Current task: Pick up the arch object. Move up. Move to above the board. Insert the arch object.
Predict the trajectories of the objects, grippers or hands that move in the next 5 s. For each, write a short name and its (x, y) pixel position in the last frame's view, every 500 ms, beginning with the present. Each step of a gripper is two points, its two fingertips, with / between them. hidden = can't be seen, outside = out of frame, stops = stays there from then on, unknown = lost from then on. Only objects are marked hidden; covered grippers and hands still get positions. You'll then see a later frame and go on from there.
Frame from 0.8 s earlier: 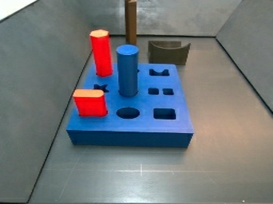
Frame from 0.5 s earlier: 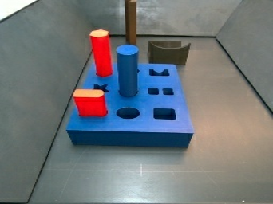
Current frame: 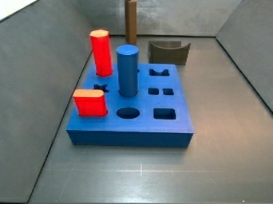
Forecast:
brown arch peg: (131, 26) (131, 26) (130, 26) (130, 26) (130, 21) (132, 13) (136, 7) (138, 3) (135, 3) (133, 6) (132, 9)
gripper: outside/(117, 0) (143, 8)/(121, 11) (137, 11)/(128, 12) (137, 11)/(128, 12) (137, 10)/(128, 11) outside outside outside outside outside outside

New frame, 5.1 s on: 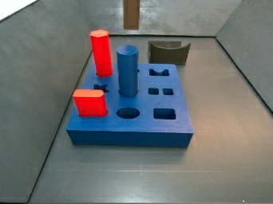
brown arch peg: (131, 10) (132, 13) (145, 16) (156, 20) (156, 25) (155, 29) (157, 29) (157, 35) (158, 40) (162, 42) (163, 47)
gripper: outside outside outside outside outside (167, 5)/(154, 1) (165, 5)/(158, 1) (161, 22)/(160, 17) (160, 28)/(161, 22) (167, 31)/(168, 26) (165, 30)/(166, 25)

